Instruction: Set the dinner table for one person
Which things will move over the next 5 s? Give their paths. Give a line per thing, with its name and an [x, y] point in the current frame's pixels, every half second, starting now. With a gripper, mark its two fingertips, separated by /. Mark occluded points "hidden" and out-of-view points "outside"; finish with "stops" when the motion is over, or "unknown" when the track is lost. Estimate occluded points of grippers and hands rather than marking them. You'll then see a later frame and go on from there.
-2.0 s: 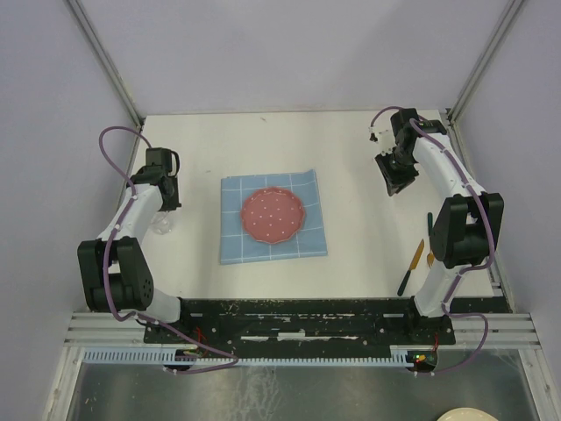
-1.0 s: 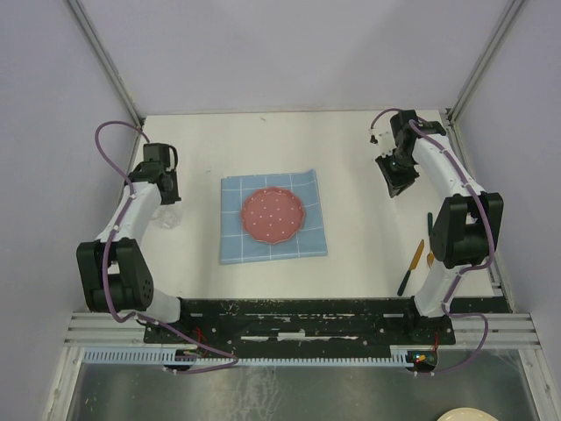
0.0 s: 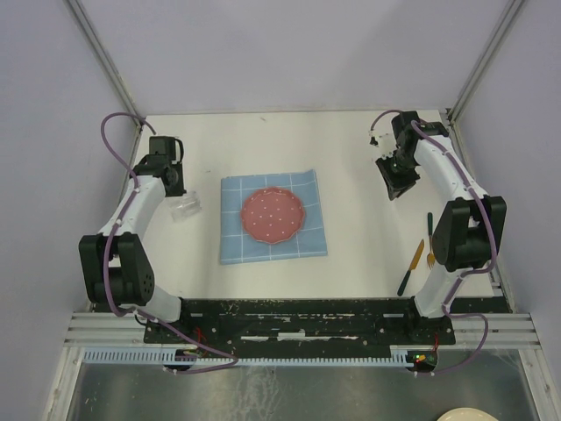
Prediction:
clear drinking glass: [185, 207] [185, 204] [186, 194] [188, 192] [187, 191] [187, 189] [188, 182] [190, 176] stops
robot's left gripper: [170, 193]/[176, 193] [167, 206]/[175, 205] [171, 203]/[179, 201] [170, 199]/[180, 197] [166, 199]/[179, 196] [169, 199]/[181, 195] [177, 194]/[185, 192] [182, 191]/[182, 191] [179, 184]/[183, 183] [175, 183]/[190, 178] [182, 182]/[197, 177]
robot's right gripper: [391, 198]/[395, 196] [388, 200]/[393, 198] [388, 200]/[393, 198] [389, 200]/[393, 198] [389, 201]/[394, 199] [390, 208]/[395, 206] [390, 209]/[395, 207] [391, 209]/[396, 207] [391, 209]/[396, 207] [388, 215]/[393, 212] [387, 216]/[392, 213]

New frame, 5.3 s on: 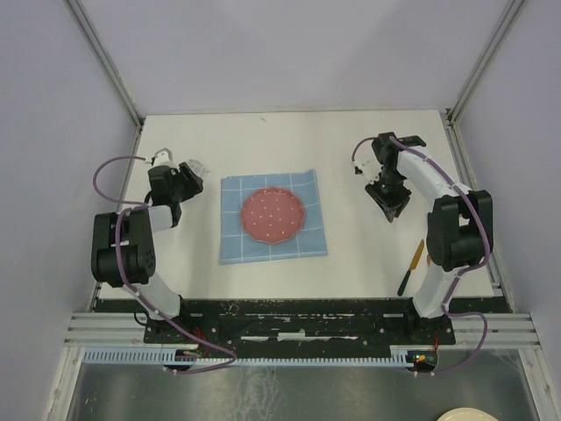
clear drinking glass: [193, 175] [182, 168] [205, 130] [275, 146] [288, 158] [300, 164] [302, 171] [302, 174] [302, 177] stops
robot's left gripper: [187, 185]/[200, 179] [190, 174]/[190, 174] [211, 139]/[211, 139] [270, 154]/[270, 154] [279, 165]/[279, 165] [289, 172]/[289, 172] [294, 177]/[294, 177] [291, 183]/[291, 183] [290, 186]/[290, 186] [292, 188]/[292, 188] [291, 183]/[292, 187]
robot's right gripper: [390, 220]/[395, 217] [392, 220]/[397, 217] [383, 211]/[388, 209] [393, 207]/[397, 204] [407, 203]/[411, 201] [409, 205]/[414, 203] [415, 206]/[419, 204] stops

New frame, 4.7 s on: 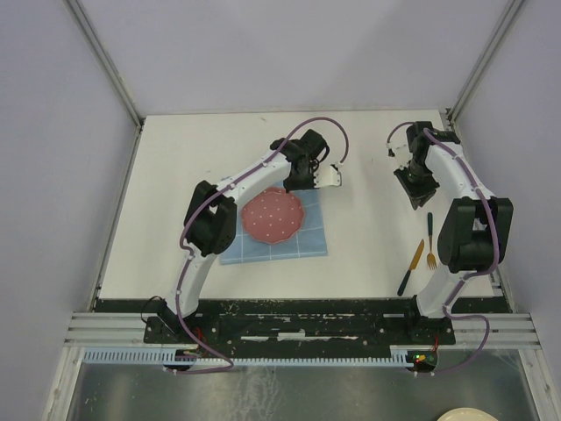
robot's left gripper: [292, 187]/[292, 187] [292, 180]/[292, 186] [295, 170]/[297, 179] [294, 168]/[296, 178] [293, 164]/[295, 174] [287, 153]/[291, 164] [261, 136]/[273, 145] [261, 147]/[278, 155] [278, 152]/[297, 158] [288, 158]/[307, 164] [289, 163]/[304, 168]

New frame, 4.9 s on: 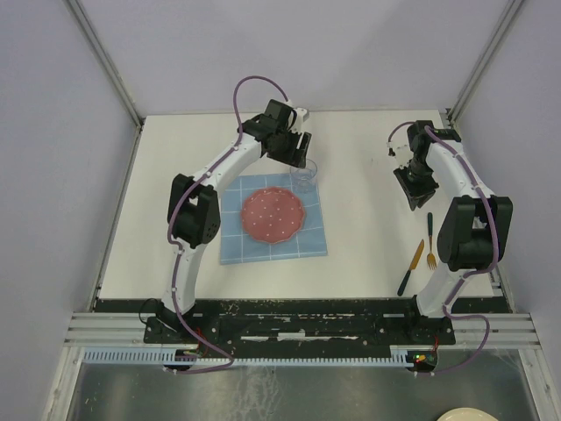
robot's left gripper: [288, 161]/[305, 167] [290, 169]/[302, 173] [294, 171]/[296, 171] [294, 171]/[295, 171] [291, 170]/[292, 170] [290, 169]/[290, 169] [288, 167]/[289, 167] [281, 162]/[297, 169] [273, 151]/[296, 162] [252, 144]/[278, 159] [242, 167]/[267, 182]
robot's right gripper: [413, 208]/[418, 207] [414, 209]/[419, 207] [414, 210]/[419, 208] [414, 210]/[419, 208] [414, 210]/[419, 208] [414, 210]/[419, 208] [414, 210]/[419, 208] [414, 210]/[419, 208] [418, 224]/[424, 222] [424, 242]/[431, 240] [434, 238]/[441, 237]

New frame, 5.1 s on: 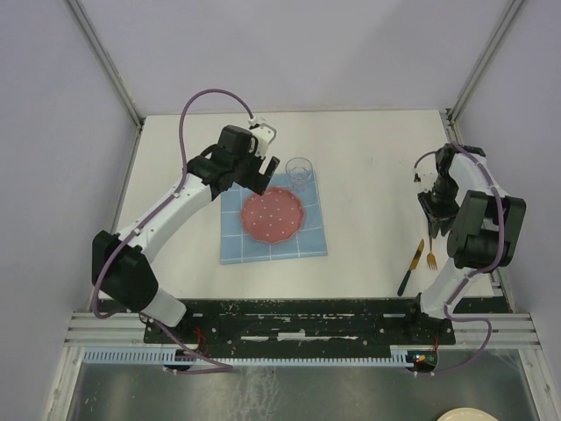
gold fork with green handle: [430, 241] [430, 241] [430, 241] [430, 241] [430, 240] [429, 235] [426, 208] [386, 198] [371, 214] [370, 225] [371, 229]
robot's left gripper: [241, 167]/[266, 182] [238, 169]/[263, 184] [238, 169]/[263, 185] [237, 169]/[263, 184] [237, 159]/[263, 176] [237, 160]/[262, 177] [238, 160]/[263, 176] [239, 155]/[264, 172] stops
robot's right gripper: [434, 237]/[441, 236] [425, 233]/[431, 233] [422, 233]/[429, 232] [426, 234]/[432, 234] [424, 237]/[431, 237] [428, 233]/[428, 233] [429, 199]/[429, 199] [380, 194]/[380, 194] [361, 214]/[361, 214] [366, 221]/[366, 221] [367, 224]/[368, 223]

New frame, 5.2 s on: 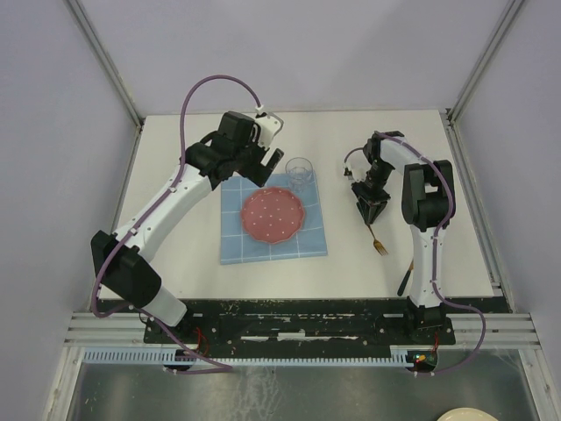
gold fork with green handle: [371, 229] [370, 227] [369, 226] [366, 227] [359, 235] [356, 242] stops
robot's left gripper: [244, 155]/[268, 174] [245, 155]/[268, 174] [245, 155]/[268, 175] [244, 151]/[268, 171] [252, 149]/[274, 171] [269, 158]/[280, 186] [298, 209]/[289, 236] [330, 213]/[312, 238] [354, 219]/[335, 239] [359, 228]/[339, 245] [365, 232]/[346, 248]
robot's right gripper: [367, 224]/[369, 223] [364, 224]/[368, 223] [363, 212]/[365, 212] [358, 215]/[360, 215] [350, 226]/[354, 225] [387, 200]/[391, 199] [471, 208]/[478, 208] [471, 227]/[478, 228] [477, 229]/[483, 231] [488, 232]/[495, 234] [505, 226]/[512, 227]

